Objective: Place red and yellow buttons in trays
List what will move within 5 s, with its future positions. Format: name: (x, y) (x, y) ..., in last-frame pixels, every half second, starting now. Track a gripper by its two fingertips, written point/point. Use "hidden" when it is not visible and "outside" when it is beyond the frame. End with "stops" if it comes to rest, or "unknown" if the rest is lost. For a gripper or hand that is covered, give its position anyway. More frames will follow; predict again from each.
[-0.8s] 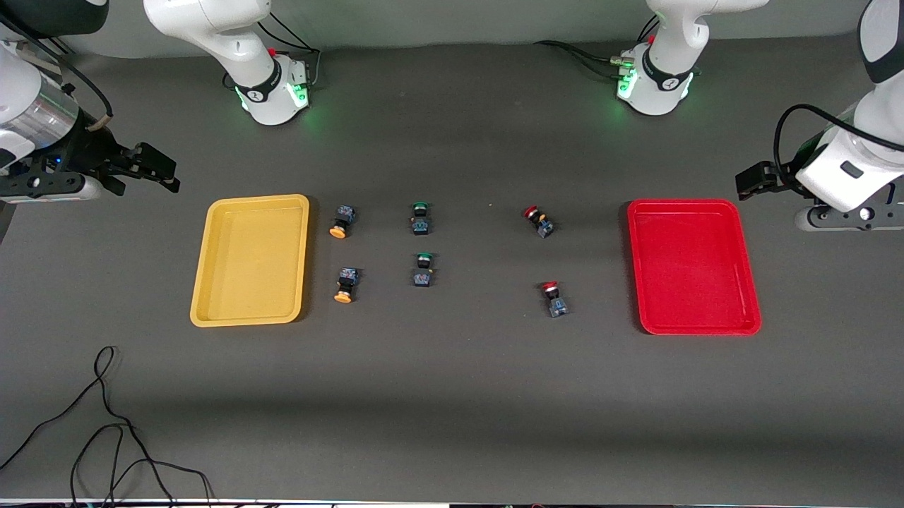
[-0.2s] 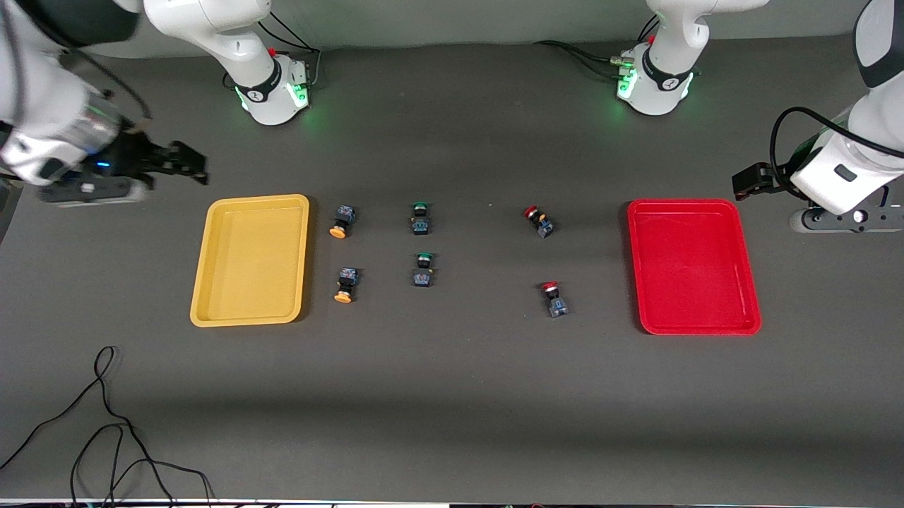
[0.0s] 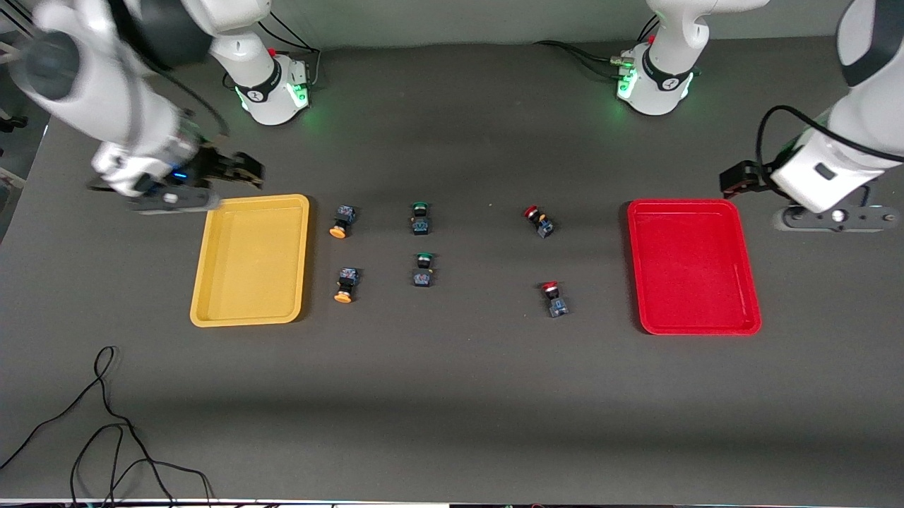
yellow push button: (342, 222) (342, 222) (342, 222) (342, 222) (329, 222) (232, 225) (244, 232) (253, 236) (257, 238) hidden (257, 238)
red push button: (538, 222) (538, 222) (538, 222) (538, 222) (538, 222) hidden hidden (712, 243) (696, 244) (682, 246) hidden
robot's left gripper: (727, 194)/(786, 194) (633, 211)/(685, 208) (565, 240)/(608, 232) (537, 230)/(572, 221) (533, 236)/(563, 226) (538, 233)/(550, 229) (567, 215)/(581, 210) (692, 233)/(708, 233) (679, 254)/(693, 255) (679, 249)/(711, 249) (610, 259)/(656, 251)
robot's right gripper: (211, 188)/(257, 185) (301, 203)/(338, 204) (324, 213)/(357, 215) (335, 218)/(354, 219) (326, 217)/(341, 218) (228, 219)/(242, 224) (243, 226)/(255, 231) (244, 225)/(261, 233) (249, 234)/(280, 243) (289, 244)/(325, 253) (302, 265)/(337, 275)

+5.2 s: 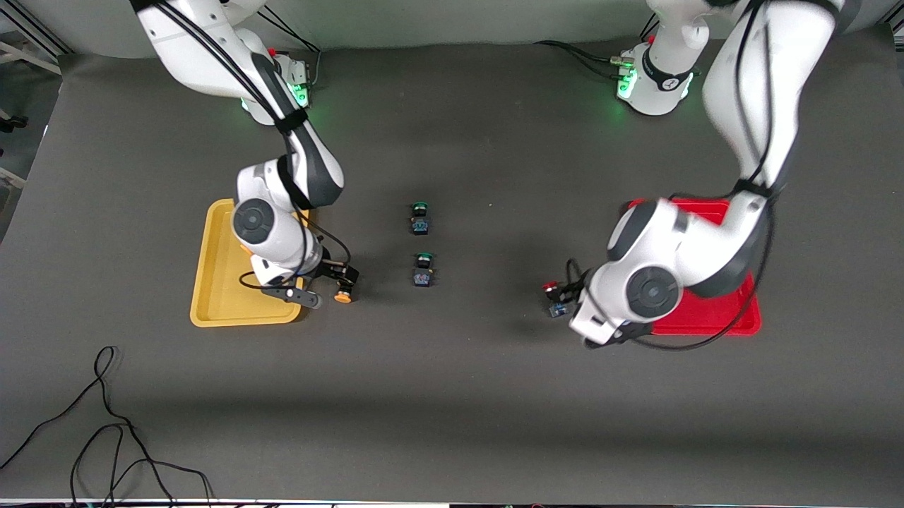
yellow push button: (346, 285) (346, 285) (346, 285) (342, 283) (327, 277) (307, 271) (281, 270) (266, 274) stops
red push button: (555, 299) (555, 299) (556, 292) (574, 251) (643, 224) (736, 229) (747, 254) (718, 276) stops
robot's left gripper: (562, 293)/(601, 282) (544, 320)/(578, 309) (548, 308)/(561, 304) (579, 267)/(593, 262) (640, 198)/(659, 195) (772, 224)/(790, 225) (727, 270)/(741, 272) (712, 280)/(725, 282) (730, 268)/(774, 275) (755, 222)/(813, 225) (756, 212)/(817, 213)
robot's right gripper: (316, 271)/(350, 280) (320, 276)/(354, 285) (319, 278)/(353, 287) (320, 279)/(352, 288) (331, 283)/(342, 287) (311, 276)/(323, 280) (254, 279)/(266, 282) (257, 278)/(268, 281) (245, 277)/(275, 285) (204, 281)/(239, 285) (112, 230)/(157, 228)

